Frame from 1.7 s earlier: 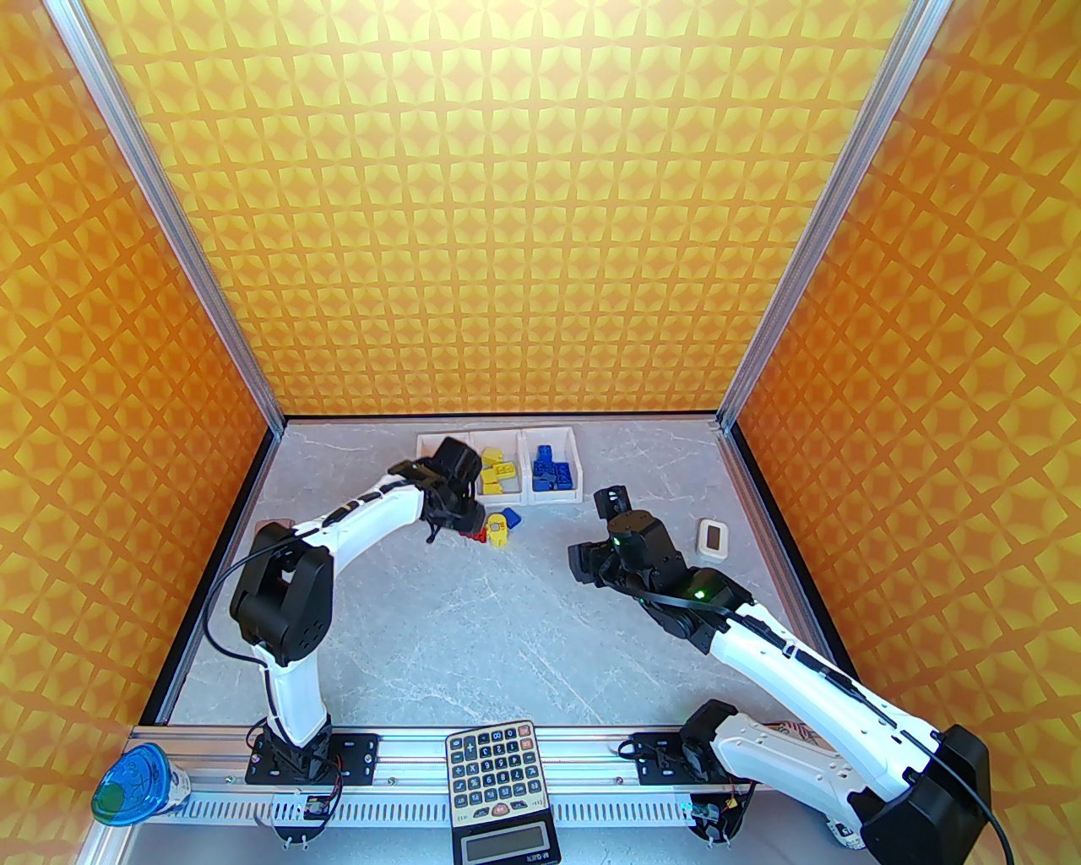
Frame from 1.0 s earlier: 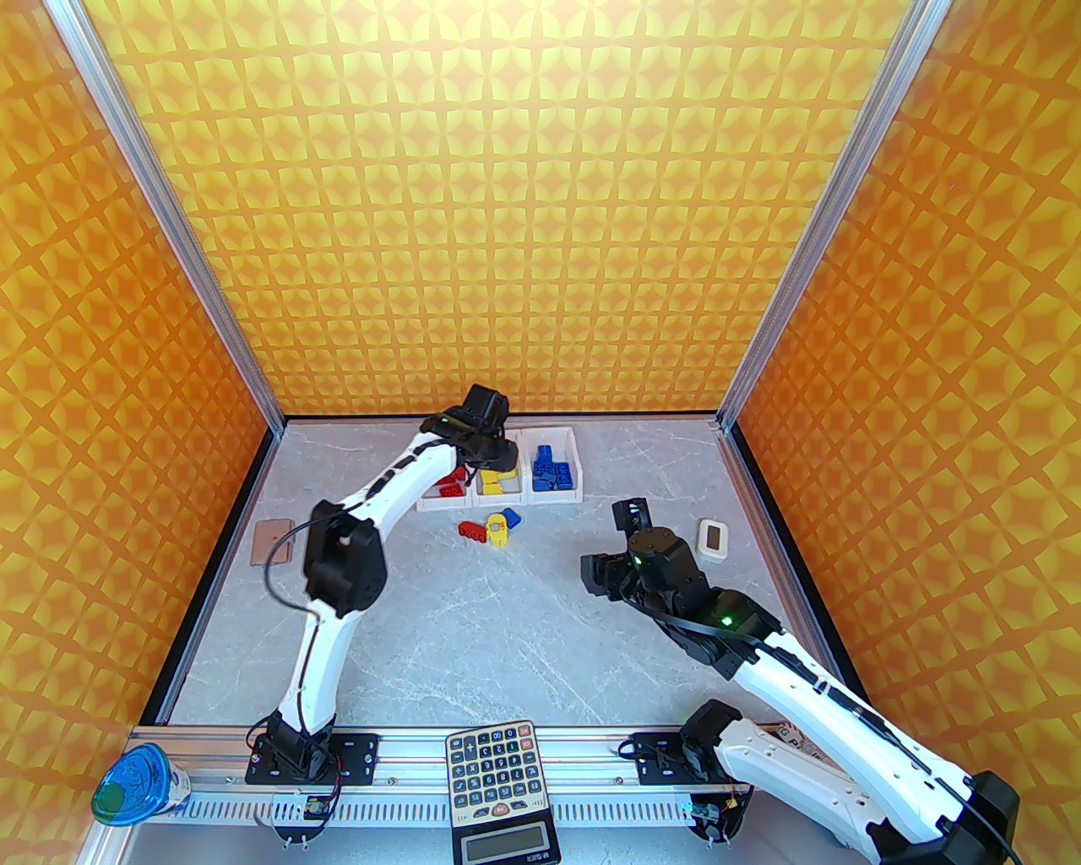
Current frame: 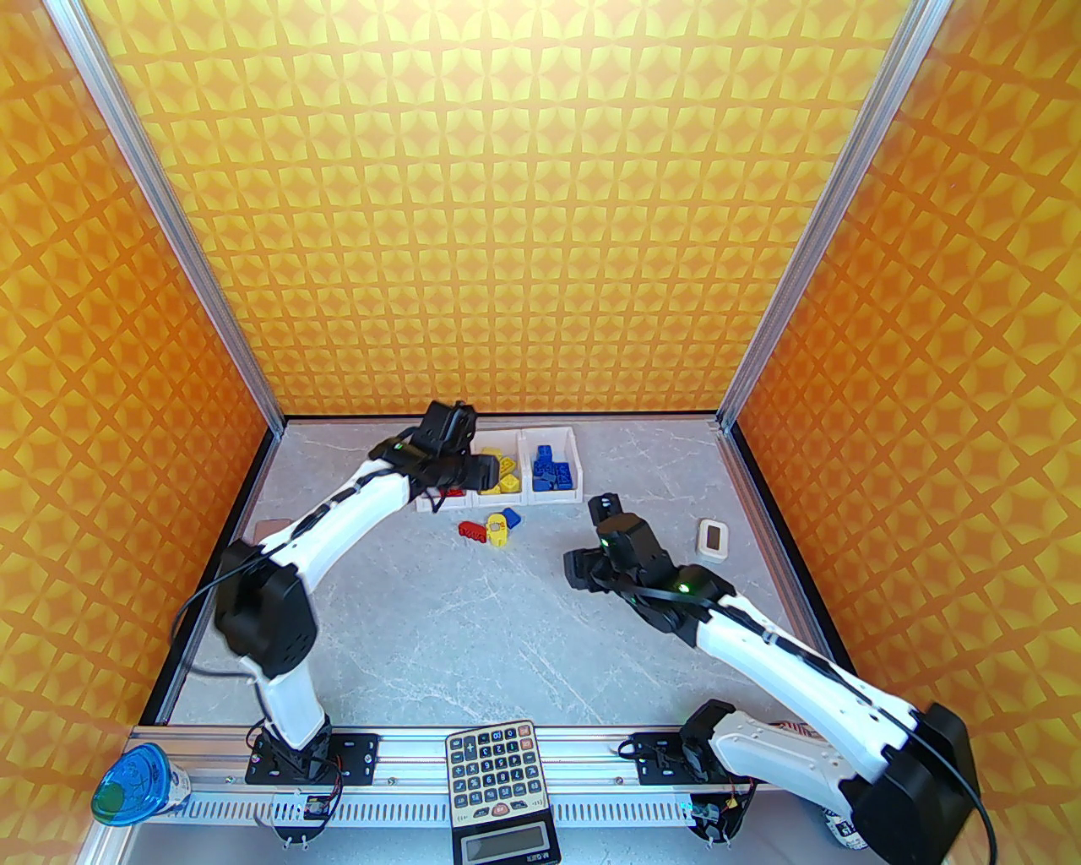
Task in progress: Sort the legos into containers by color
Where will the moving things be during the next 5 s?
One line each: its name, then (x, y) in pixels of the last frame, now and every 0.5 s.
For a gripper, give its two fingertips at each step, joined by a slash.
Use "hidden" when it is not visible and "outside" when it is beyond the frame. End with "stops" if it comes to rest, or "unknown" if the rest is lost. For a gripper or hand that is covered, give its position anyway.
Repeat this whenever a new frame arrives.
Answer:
rounded yellow lego brick: (497, 531) (497, 531) (497, 531) (497, 531) (497, 531) (497, 531) hidden hidden hidden (488, 456) hidden
left gripper: (449, 463)/(490, 466) (431, 500)/(472, 502) (419, 511)/(461, 512) (409, 514)/(454, 514) (404, 516)/(450, 516) (403, 517)/(448, 517) (401, 517)/(446, 517) (399, 518)/(446, 518) (397, 520)/(444, 520) (396, 523)/(443, 523) (397, 529)/(444, 529)
right gripper: (571, 559)/(616, 552) (536, 539)/(576, 534) (505, 529)/(540, 524) (486, 525)/(521, 520) (479, 524)/(514, 519) (479, 525)/(511, 520) (482, 528)/(505, 523) (484, 529)/(503, 524) (483, 503)/(502, 498) (481, 465)/(501, 460) (476, 451)/(508, 446)

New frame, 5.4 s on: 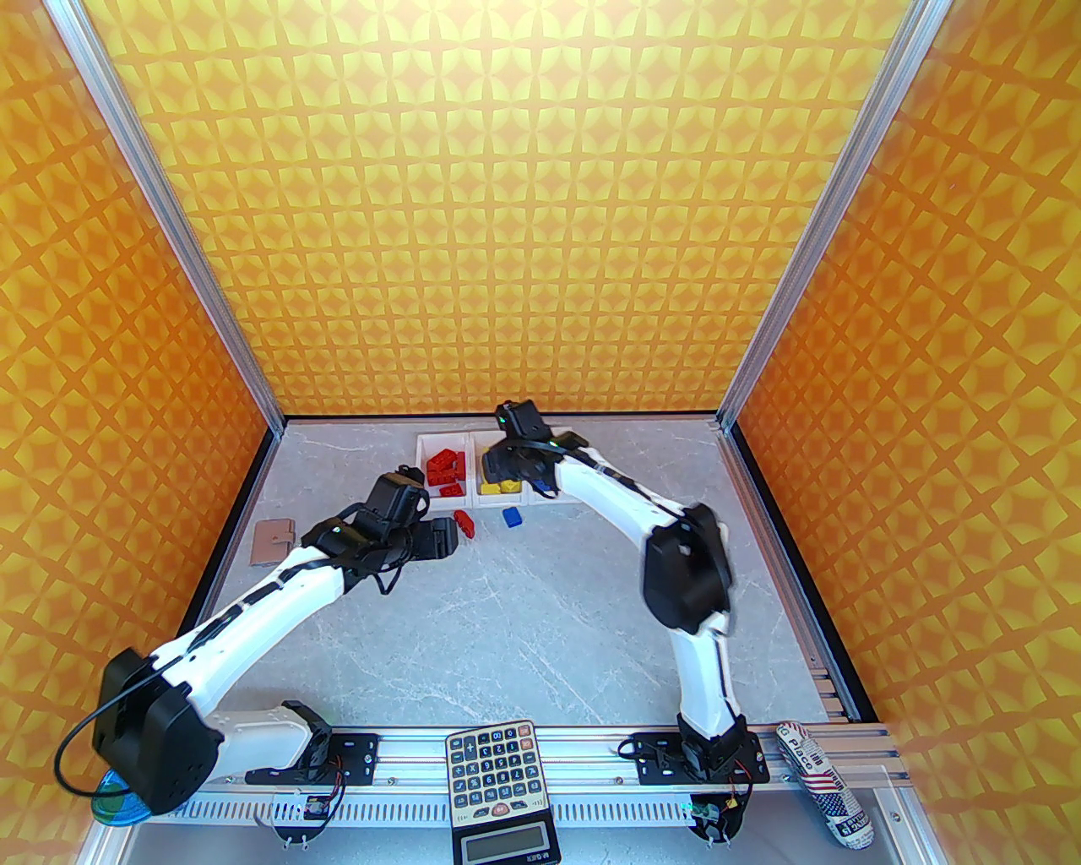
red lego brick: (465, 524) (465, 524) hidden hidden hidden hidden hidden hidden hidden hidden (453, 478)
left gripper: (404, 527)/(449, 527) (429, 530)/(468, 531) (447, 523)/(485, 527) (456, 520)/(487, 526) (458, 520)/(485, 527) (462, 522)/(482, 528) (460, 525)/(475, 530) (455, 495)/(468, 499) (450, 466)/(464, 469) (437, 463)/(466, 468) (408, 485)/(449, 490)
right gripper: (490, 458)/(527, 453) (535, 514)/(578, 508) (554, 537)/(598, 529) (558, 542)/(603, 534) (557, 541)/(603, 533) (557, 541)/(603, 532) (557, 541)/(603, 532) (558, 541)/(605, 532) (559, 541)/(606, 532) (556, 542)/(602, 535) (537, 545)/(577, 538)

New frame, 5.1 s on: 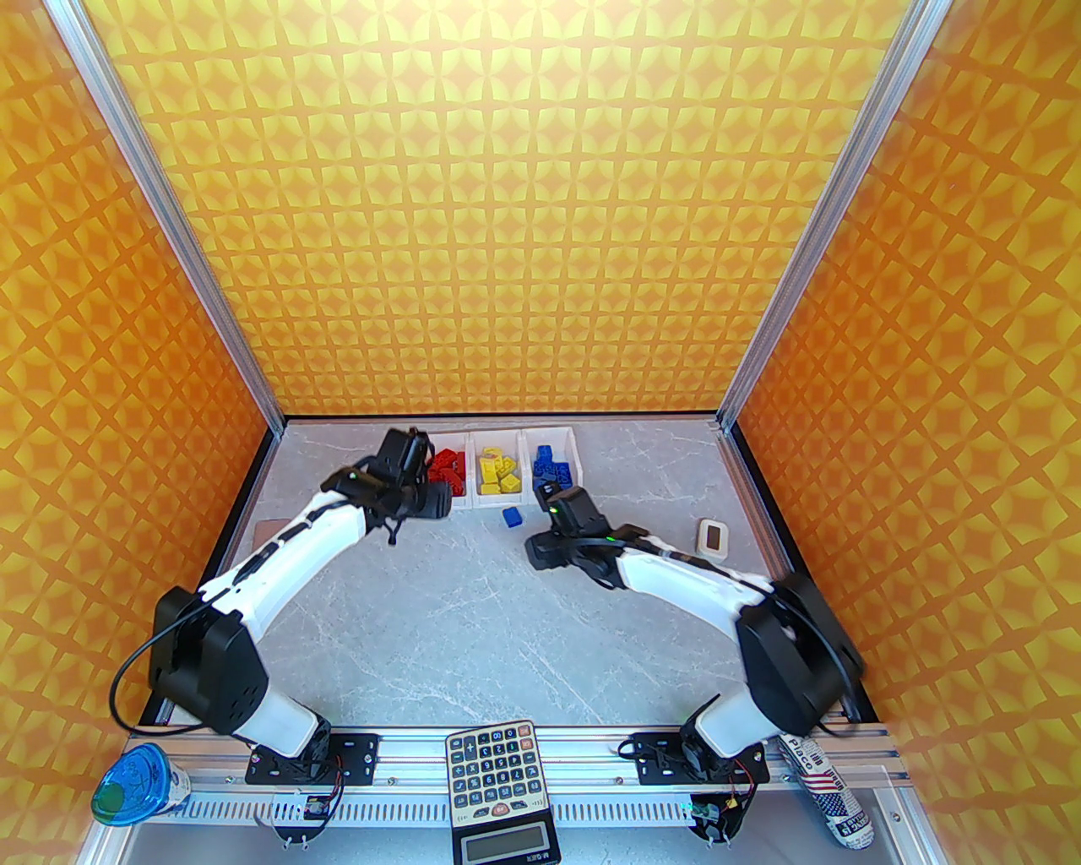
blue lego brick: (512, 517) hidden hidden hidden (529, 515) (542, 470) hidden hidden hidden hidden (557, 451)
left gripper: (402, 490)/(444, 495) (398, 503)/(441, 506) (393, 511)/(438, 513) (389, 513)/(436, 515) (387, 515)/(436, 515) (389, 519)/(439, 519) (385, 529)/(437, 529) (379, 532)/(433, 532) (374, 534)/(429, 534) (375, 534)/(430, 534) (379, 503)/(435, 504)
right gripper: (532, 546)/(571, 539) (511, 532)/(547, 525) (499, 523)/(530, 517) (504, 522)/(523, 517) (520, 522)/(537, 517) (537, 478)/(554, 473) (544, 436)/(561, 432) (546, 440)/(564, 437) (548, 444)/(569, 442) (553, 450)/(586, 447) (570, 469)/(611, 467)

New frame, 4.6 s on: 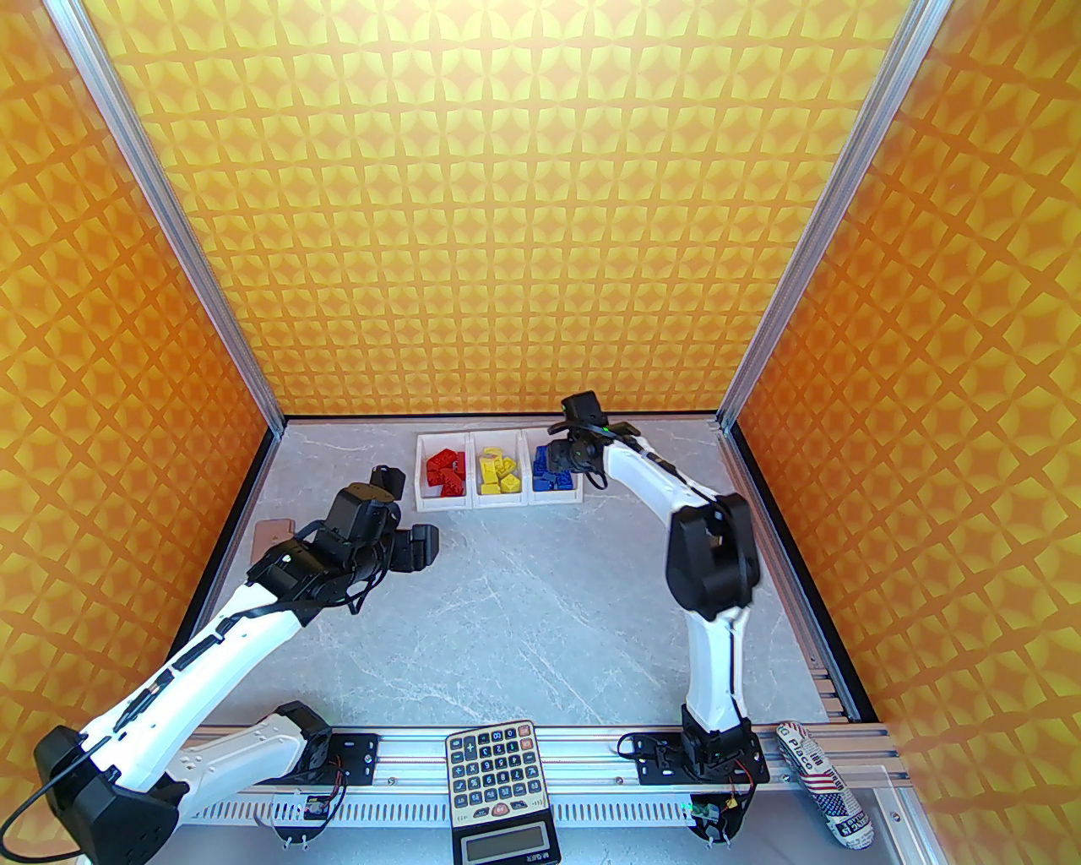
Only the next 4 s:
left gripper: (375, 534)/(431, 534) (380, 495)/(436, 497) (333, 471)/(397, 473) (289, 514)/(346, 510) (297, 526)/(352, 523) (298, 528)/(355, 524) (297, 526)/(358, 523) (296, 524)/(360, 521) (296, 519)/(360, 514)
right gripper: (554, 451)/(589, 448) (574, 473)/(616, 471) (616, 488)/(669, 488) (623, 507)/(677, 507) (630, 511)/(687, 511) stops

